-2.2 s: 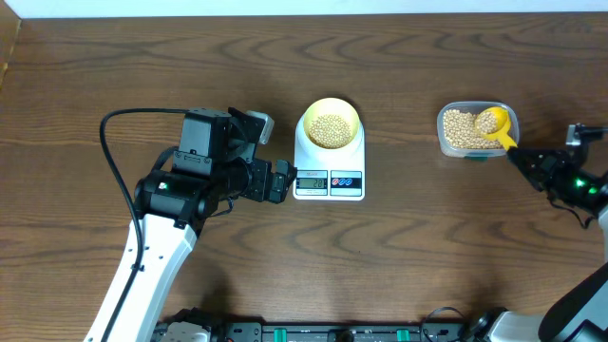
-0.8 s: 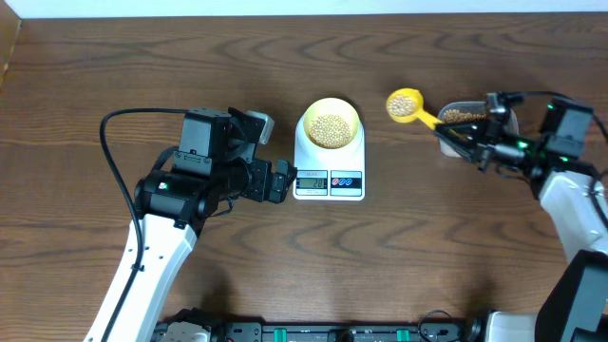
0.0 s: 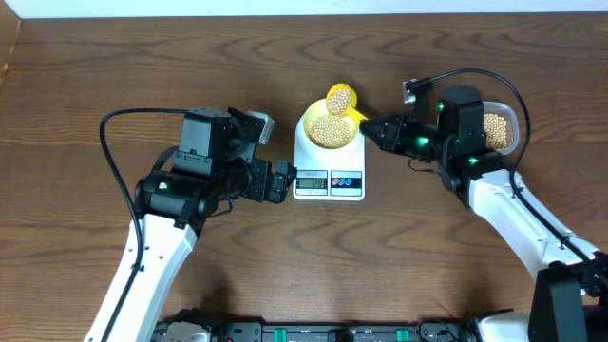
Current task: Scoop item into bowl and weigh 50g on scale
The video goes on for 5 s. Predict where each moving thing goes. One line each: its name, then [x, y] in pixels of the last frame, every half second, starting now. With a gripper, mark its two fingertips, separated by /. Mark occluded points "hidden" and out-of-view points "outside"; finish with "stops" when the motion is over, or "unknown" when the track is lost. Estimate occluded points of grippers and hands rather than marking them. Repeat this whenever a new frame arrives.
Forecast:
yellow measuring scoop: [346, 105] [346, 107] [346, 113] [346, 116] [345, 116] [344, 115] [341, 114] [338, 113] [357, 113] [441, 119] [501, 124]
robot's right gripper: [362, 125]/[362, 125] [363, 126]/[363, 126] [363, 133]/[363, 133] [366, 137]/[366, 137] [368, 137]/[368, 137] [368, 135]/[368, 135] [366, 130]/[366, 130] [363, 130]/[363, 130] [356, 132]/[356, 132] [405, 99]/[405, 99] [509, 149]/[509, 149]

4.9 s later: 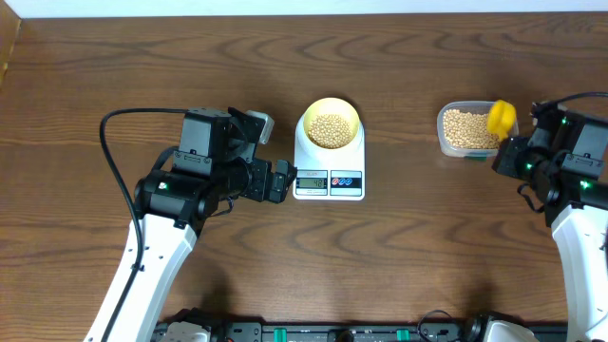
yellow measuring scoop: [502, 123] [498, 126] [481, 126] [464, 126] [482, 125] [490, 127] [478, 121] [445, 113] [404, 107] [363, 100] [349, 101]
robot's right gripper: [503, 144]/[503, 144] [496, 145]/[496, 145] [463, 145]/[463, 145] [466, 143]/[466, 143] [487, 147]/[487, 147] [504, 151]/[504, 151] [503, 145]/[503, 145] [453, 122]/[453, 122] [411, 111]/[411, 111] [376, 114]/[376, 114] [364, 125]/[364, 125]

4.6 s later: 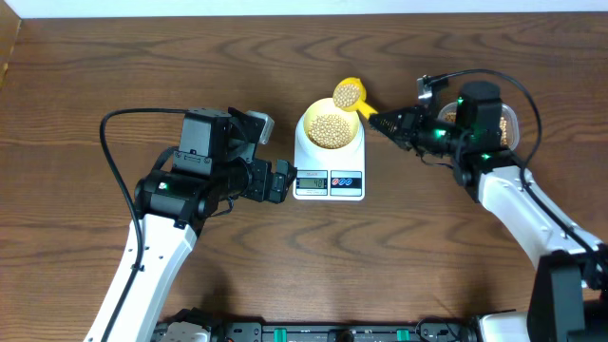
yellow measuring scoop: [354, 99] [347, 102] [344, 106] [344, 107] [345, 105] [345, 102] [345, 100] [352, 92] [399, 84] [459, 88] [489, 103]
robot's right gripper: [371, 119]/[371, 119] [364, 125]/[364, 125] [363, 127]/[363, 127] [364, 129]/[364, 129] [365, 128]/[365, 128] [364, 125]/[364, 125] [364, 125]/[364, 125] [368, 116]/[368, 116] [414, 107]/[414, 107] [479, 116]/[479, 116] [512, 139]/[512, 139]

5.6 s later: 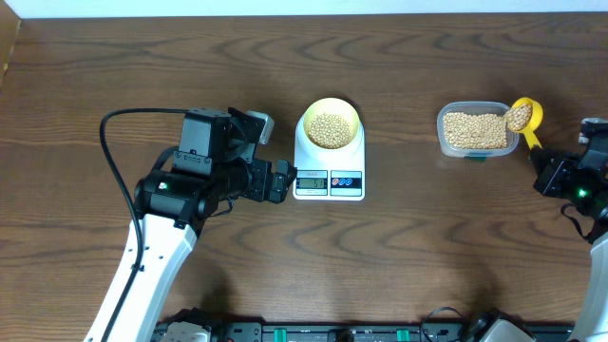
yellow measuring scoop: [525, 122] [512, 120] [504, 115] [499, 107] [485, 63] [400, 52] [346, 74] [342, 92] [337, 109] [338, 120] [330, 130]
robot's right gripper: [535, 152]/[535, 152] [514, 148]/[514, 148] [517, 142]/[517, 142] [503, 141]/[503, 141] [487, 108]/[487, 108] [402, 75]/[402, 75] [356, 112]/[356, 112] [353, 127]/[353, 127] [359, 133]/[359, 133] [360, 141]/[360, 141] [350, 151]/[350, 151]

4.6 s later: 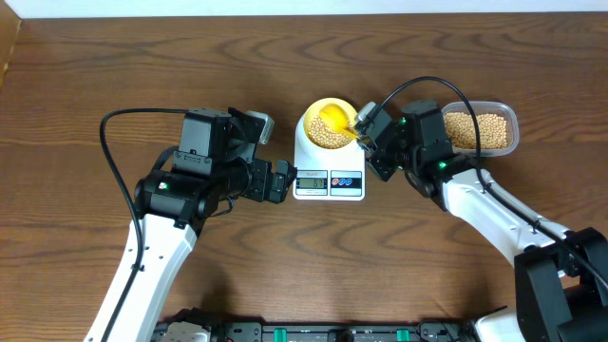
yellow measuring scoop: [338, 122] [328, 132] [338, 119] [344, 115] [341, 119] [339, 121] [337, 124] [334, 127] [330, 129] [330, 126] [330, 123]
robot's right gripper: [360, 141]/[360, 141] [350, 150]/[350, 150] [358, 138]/[358, 138] [365, 138]/[365, 138] [362, 140]/[362, 140] [361, 142]/[361, 142] [361, 143]/[361, 143] [360, 143]/[360, 143] [353, 148]/[353, 148] [348, 150]/[348, 150] [347, 147]/[347, 147]

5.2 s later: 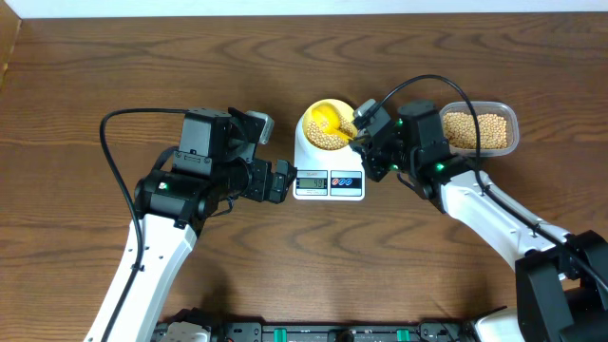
yellow measuring scoop: [330, 122] [335, 118] [345, 107] [376, 88] [428, 88] [478, 118] [497, 127] [493, 119] [483, 127] stops
robot's right gripper: [352, 142]/[352, 142] [358, 139]/[358, 139] [361, 135]/[361, 135] [392, 111]/[392, 111] [455, 114]/[455, 114] [491, 144]/[491, 144] [504, 150]/[504, 150] [497, 140]/[497, 140] [475, 141]/[493, 153] [486, 143]/[521, 167] [499, 142]/[545, 157]

